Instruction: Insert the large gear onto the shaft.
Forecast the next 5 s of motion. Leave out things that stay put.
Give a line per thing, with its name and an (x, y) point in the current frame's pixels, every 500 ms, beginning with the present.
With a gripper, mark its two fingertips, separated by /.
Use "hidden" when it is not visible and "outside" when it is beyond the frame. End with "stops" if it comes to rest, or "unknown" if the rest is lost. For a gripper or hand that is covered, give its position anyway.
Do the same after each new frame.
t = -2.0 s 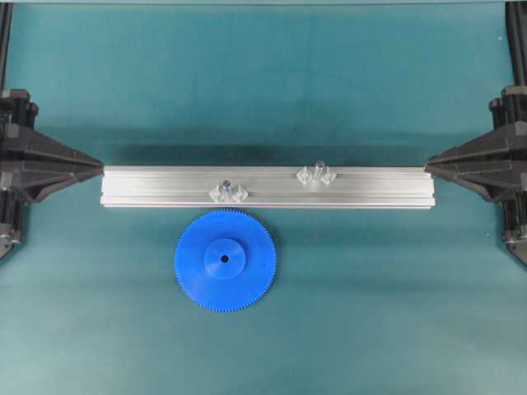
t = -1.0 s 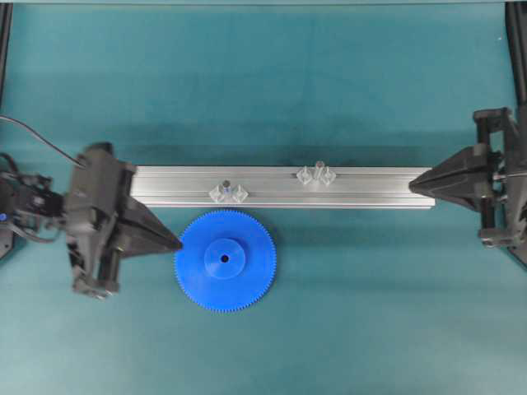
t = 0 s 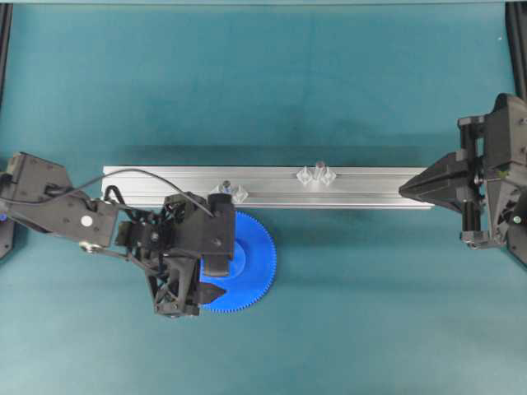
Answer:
large blue gear: (225, 260) (225, 260) (225, 260) (225, 260) (225, 260) (225, 260) (225, 260) (225, 260) (225, 260) (225, 260) (209, 265)
left gripper: (227, 232)/(226, 291) (232, 232)/(229, 280) (227, 234)/(222, 280) (228, 235)/(223, 280) (228, 237)/(224, 280) (229, 239)/(225, 280) (229, 240)/(224, 279) (229, 240)/(223, 279) (228, 241)/(222, 278) (228, 241)/(222, 278) (214, 246)/(206, 283)
right gripper: (399, 188)/(399, 193) (401, 187)/(401, 192) (406, 187)/(406, 192) (407, 187)/(407, 192) (408, 187)/(408, 192) (409, 187)/(409, 192) (414, 186)/(414, 191) (418, 186)/(418, 191) (420, 186)/(420, 191) stops

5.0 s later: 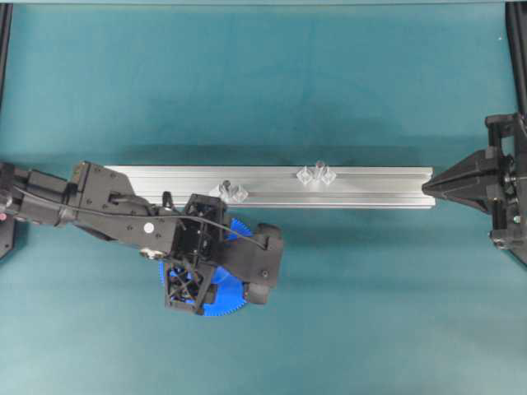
large blue gear: (209, 265) (249, 254) (291, 202) (312, 180) (322, 170) (323, 165) (323, 165) (322, 165) (322, 165) (320, 156) (318, 159)
left gripper: (214, 246)/(206, 283) (255, 234)/(245, 272) (296, 182)/(287, 220) (316, 159)/(308, 197) (326, 149)/(318, 187) (326, 145)/(319, 183) (325, 144)/(319, 182) (324, 143)/(319, 182) (324, 143)/(319, 182) (322, 134)/(317, 174) (321, 138)/(316, 177)

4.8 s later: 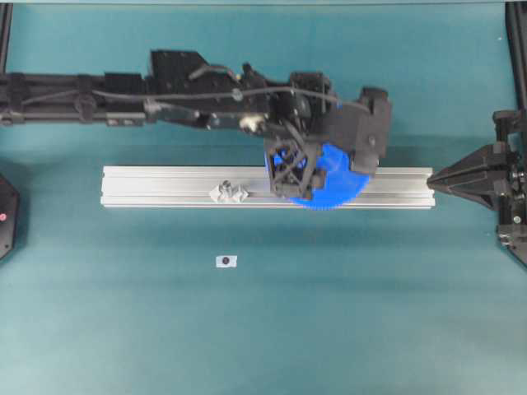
large blue gear: (319, 156) (317, 164) (318, 167) (319, 166) (320, 165) (319, 165) (320, 165) (320, 165) (320, 164) (320, 163) (318, 171)
left gripper: (321, 134)/(316, 174) (321, 145)/(316, 183) (321, 148)/(316, 186) (322, 146)/(316, 184) (322, 144)/(317, 182) (321, 143)/(316, 182) (323, 144)/(318, 183) (323, 144)/(318, 183) (323, 143)/(318, 181) (323, 142)/(318, 180) (321, 132)/(316, 173)

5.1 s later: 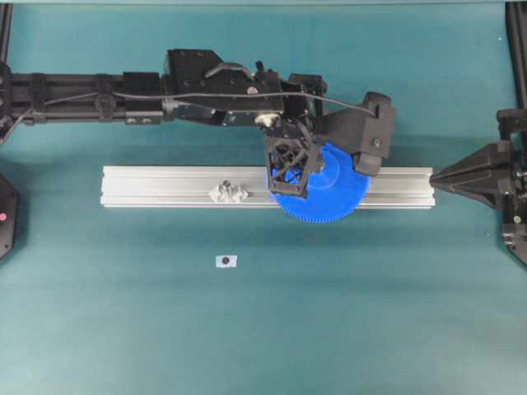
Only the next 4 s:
left gripper: (320, 129)/(315, 171) (318, 130)/(314, 171) (316, 119)/(311, 164) (325, 128)/(320, 178) (319, 140)/(312, 186) (302, 129)/(297, 178) (277, 122)/(274, 172) (240, 121)/(238, 169) (217, 120)/(216, 168)
right gripper: (430, 179)/(430, 184) (430, 179)/(430, 184) (430, 179)/(430, 184) (430, 179)/(430, 184) (430, 179)/(430, 184) (430, 179)/(430, 184) (432, 178)/(432, 183) (437, 177)/(437, 182) (441, 176)/(441, 181)

